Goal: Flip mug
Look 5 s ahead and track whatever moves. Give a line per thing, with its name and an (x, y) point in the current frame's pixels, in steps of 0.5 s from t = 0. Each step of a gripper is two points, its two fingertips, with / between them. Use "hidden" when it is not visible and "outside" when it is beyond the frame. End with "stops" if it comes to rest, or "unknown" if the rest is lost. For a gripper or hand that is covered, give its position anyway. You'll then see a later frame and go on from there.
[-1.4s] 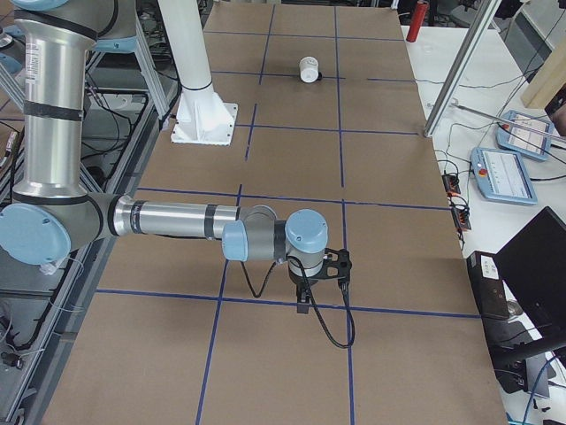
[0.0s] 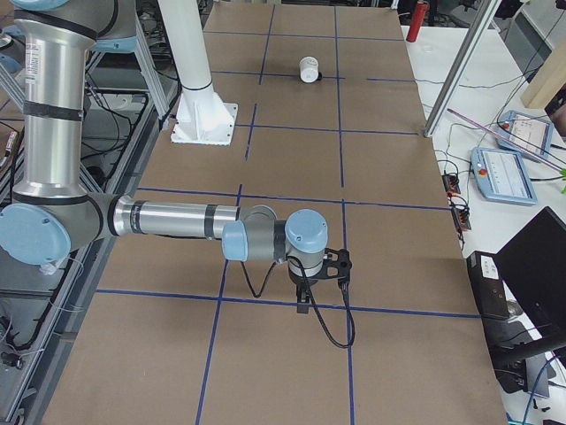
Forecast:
robot's left gripper: outside (322, 6)/(323, 9) (316, 24)/(318, 25) (315, 36)/(317, 34) (317, 46)/(319, 40) (312, 54)/(313, 44) (310, 58)/(312, 46) (308, 64)/(311, 53) (309, 67)/(312, 58) (310, 67)/(310, 66) (317, 64)/(317, 63)

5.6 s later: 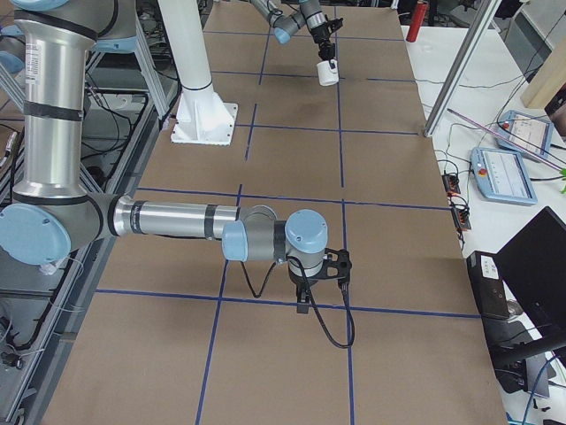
white mug with black handle: (328, 73) (324, 90) (320, 104) (316, 111) (311, 117) (310, 120) stops
robot's left gripper: (335, 77)/(336, 76) (328, 94)/(329, 95) (322, 112)/(322, 113) (316, 120)/(316, 121) (312, 125)/(312, 126) (311, 126)/(310, 129) (311, 123)/(310, 131) (311, 104)/(308, 118) (327, 75)/(325, 89) (348, 46)/(346, 60) (362, 12)/(358, 23)

